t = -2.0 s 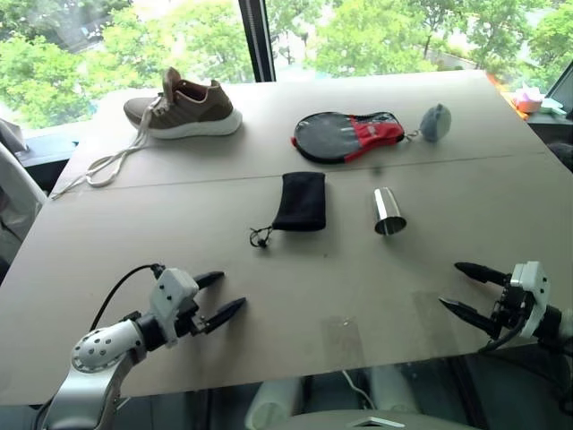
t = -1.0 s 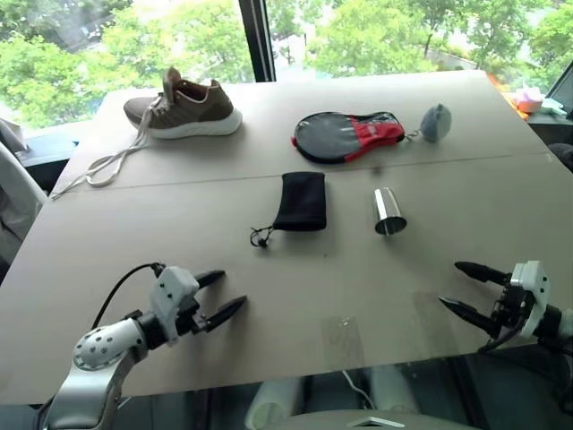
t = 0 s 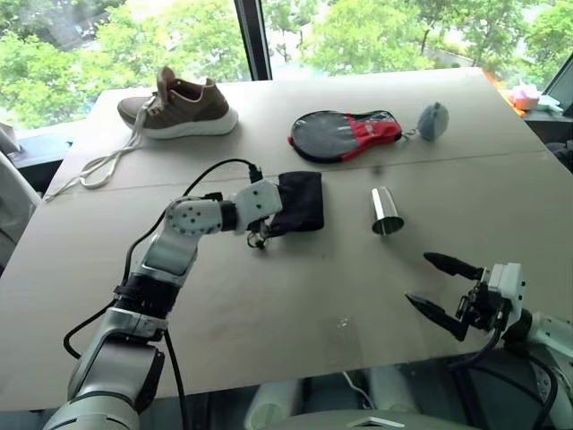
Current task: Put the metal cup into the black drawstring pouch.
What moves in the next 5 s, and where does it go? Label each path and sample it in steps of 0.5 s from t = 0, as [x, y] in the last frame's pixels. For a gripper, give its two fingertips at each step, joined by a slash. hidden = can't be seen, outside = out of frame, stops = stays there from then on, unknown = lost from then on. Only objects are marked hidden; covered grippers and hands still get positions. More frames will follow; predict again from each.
black drawstring pouch: [299, 202] [297, 199] [298, 194] [302, 184] [306, 173] [311, 170] [312, 171] [318, 174] [312, 160] [318, 155] [324, 169]
metal cup: [388, 211] [388, 211] [388, 211] [388, 211] [388, 211] [388, 209] [389, 202] [338, 178] [348, 202] [338, 180] hidden
left gripper: [283, 202]/[288, 227] [290, 207]/[294, 225] [296, 204]/[298, 215] [300, 185]/[303, 193] [305, 166]/[307, 172] [308, 159]/[310, 164] [310, 159]/[312, 165] [317, 163]/[319, 168] [325, 168]/[327, 173] [339, 176]/[340, 182] [354, 187]/[355, 193]
right gripper: [424, 254]/[405, 293] [429, 252]/[409, 290] [430, 243]/[408, 280] [425, 227]/[399, 262] [419, 211]/[390, 243] [415, 204]/[391, 228] [399, 200]/[394, 208] [357, 169]/[352, 180] [364, 190]/[357, 199] [349, 178]/[344, 185] [345, 174]/[339, 181]

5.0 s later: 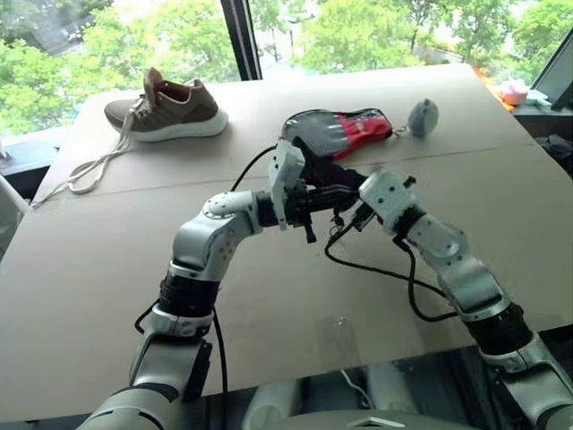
black drawstring pouch: [324, 169] [338, 158] [342, 173] [340, 182] [353, 183] [353, 177] [355, 176] [358, 175] [353, 173] [343, 166] [331, 155]
left gripper: [354, 187]/[355, 193] [357, 188]/[358, 193] [364, 180]/[365, 186] [355, 166]/[357, 171] [352, 156]/[354, 162] [355, 151]/[357, 157] [355, 150]/[357, 156] [356, 150]/[358, 155] [355, 147]/[357, 152] [354, 130]/[360, 136] [358, 98]/[373, 105]
right gripper: [345, 174]/[339, 181] [354, 174]/[349, 180] [360, 178]/[349, 189] [373, 176]/[348, 198] [385, 187]/[361, 210] [375, 214]/[356, 227] [365, 211]/[350, 222] [354, 209]/[344, 218] [357, 202]/[349, 210] [375, 164]/[368, 174] [391, 93]/[384, 104]

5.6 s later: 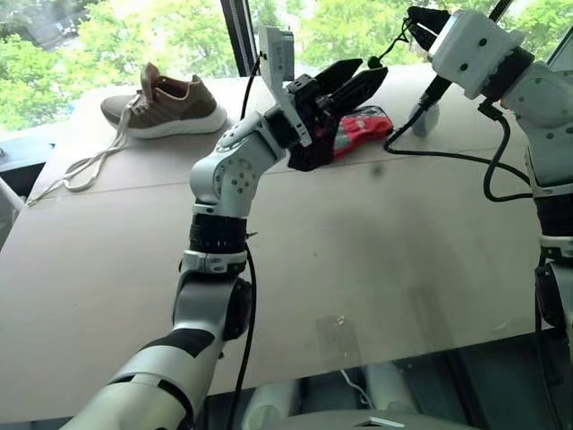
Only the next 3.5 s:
black drawstring pouch: [317, 141] [347, 164] [335, 162] [335, 180] [333, 178] [330, 174] [327, 171] [314, 170]
left gripper: [363, 60]/[388, 68] [372, 68]/[393, 79] [389, 83]/[399, 90] [387, 92]/[395, 96] [375, 109]/[383, 114] [341, 116]/[354, 124] [306, 124]/[325, 135] [270, 144]/[290, 158]
right gripper: [409, 9]/[404, 21] [372, 36]/[369, 47] [368, 42]/[365, 54] [372, 38]/[370, 49] [385, 25]/[381, 36] [375, 76]/[369, 92] [366, 127]/[357, 148] [364, 182]/[354, 216]

